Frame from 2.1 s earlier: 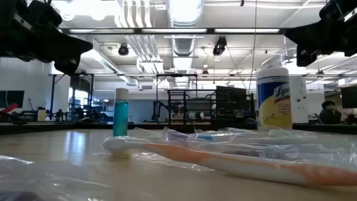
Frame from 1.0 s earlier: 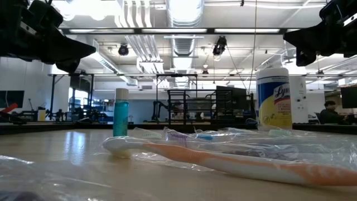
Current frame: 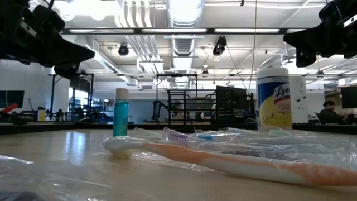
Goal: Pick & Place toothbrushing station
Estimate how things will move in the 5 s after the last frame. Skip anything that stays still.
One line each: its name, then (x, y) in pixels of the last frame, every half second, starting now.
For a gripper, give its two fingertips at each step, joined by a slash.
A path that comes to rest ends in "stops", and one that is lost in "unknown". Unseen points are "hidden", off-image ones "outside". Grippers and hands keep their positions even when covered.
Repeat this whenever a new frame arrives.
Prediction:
robot's left gripper: (91, 55)/(91, 55) (91, 56)/(91, 56) (91, 58)/(91, 58) (90, 61)/(90, 61) stops
robot's right gripper: (284, 38)/(283, 38) (285, 13)/(285, 13) (275, 7)/(275, 7) outside outside outside outside outside outside outside outside

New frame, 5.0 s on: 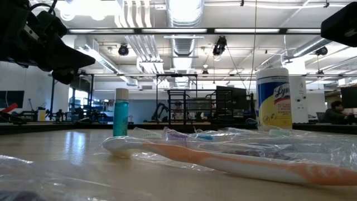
small blue mouthwash bottle: hidden hidden hidden hidden hidden hidden hidden (245, 8) (229, 24) (212, 41) (203, 47)
robot's right gripper: outside outside outside outside outside outside outside outside (228, 7)/(228, 12) (209, 30)/(208, 33) (200, 36)/(201, 38)

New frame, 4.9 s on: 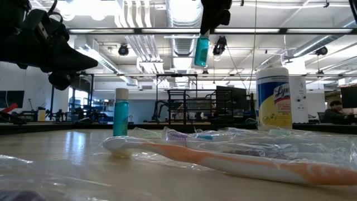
small blue mouthwash bottle: (203, 47) (201, 47) (221, 38) (231, 46) (223, 50) (216, 49) (197, 55) (190, 62) (192, 66) (194, 66) (196, 65)
robot's left gripper: (94, 66)/(94, 66) (94, 66)/(94, 66) (94, 66)/(94, 66) (95, 64)/(95, 64) (95, 64)/(95, 64) (95, 63)/(95, 63) (95, 64)/(94, 64) (95, 64)/(94, 64) (95, 63)/(95, 63) (95, 63)/(95, 63) (96, 59)/(96, 59)
robot's right gripper: (202, 34)/(203, 37) (201, 32)/(202, 35) (223, 24)/(224, 27) (231, 35)/(232, 38) (223, 37)/(225, 40) (216, 36)/(219, 40) (190, 41)/(194, 44) (184, 48)/(188, 50) (189, 55)/(193, 56) (190, 51)/(195, 52) (189, 49)/(193, 50)

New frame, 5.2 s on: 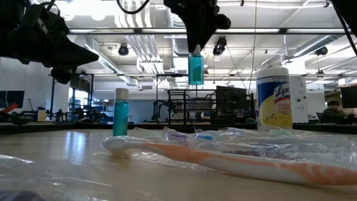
small blue mouthwash bottle: (196, 65) (200, 66) (203, 68) (200, 68) (200, 71) (200, 79) (197, 92) (193, 97) stops
robot's left gripper: (96, 58)/(96, 58) (96, 59)/(96, 59) (95, 61)/(95, 61) (95, 63)/(95, 63) (95, 64)/(94, 64) (94, 68)/(93, 67) stops
robot's right gripper: (192, 52)/(196, 54) (196, 49)/(200, 51) (201, 55)/(205, 58) (198, 54)/(203, 57) (197, 56)/(201, 59) (198, 69)/(202, 71) (194, 75)/(199, 77) (186, 84)/(191, 86) (187, 85)/(191, 86) stops

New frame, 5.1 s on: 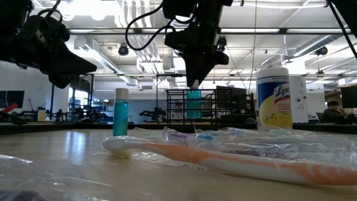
small blue mouthwash bottle: (194, 99) (193, 99) (194, 99) (195, 102) (196, 110) stops
robot's left gripper: (93, 69)/(93, 69) (94, 67)/(94, 67) (94, 67)/(94, 67) (94, 67)/(94, 67) (94, 67)/(94, 67) (94, 67)/(94, 67) (94, 67)/(94, 67) (94, 68)/(94, 68) (93, 70)/(93, 70) (94, 57)/(94, 57) (94, 42)/(94, 42)
robot's right gripper: (189, 85)/(193, 86) (189, 85)/(193, 86) (189, 85)/(193, 86) (191, 88)/(196, 89) (192, 96)/(196, 97) (189, 95)/(197, 97) (188, 91)/(197, 94) (183, 68)/(191, 72) outside outside outside

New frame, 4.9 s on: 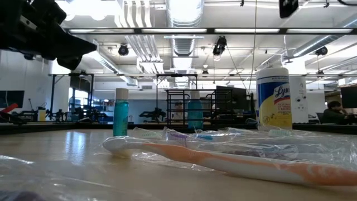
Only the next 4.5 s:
robot's left gripper: (93, 45)/(93, 44) (95, 27)/(94, 27) (102, 37)/(102, 37) (112, 24)/(112, 24) (126, 29)/(124, 24) (111, 51)/(115, 48) (121, 57)/(131, 51) (120, 73)/(130, 69) (120, 87)/(129, 86) (116, 98)/(125, 96)
robot's right gripper: outside (283, 5)/(283, 5) (286, 24)/(286, 24) (288, 19)/(287, 19) (287, 23)/(287, 23) (286, 25)/(286, 25) (286, 28)/(286, 28) (286, 24)/(286, 24) stops

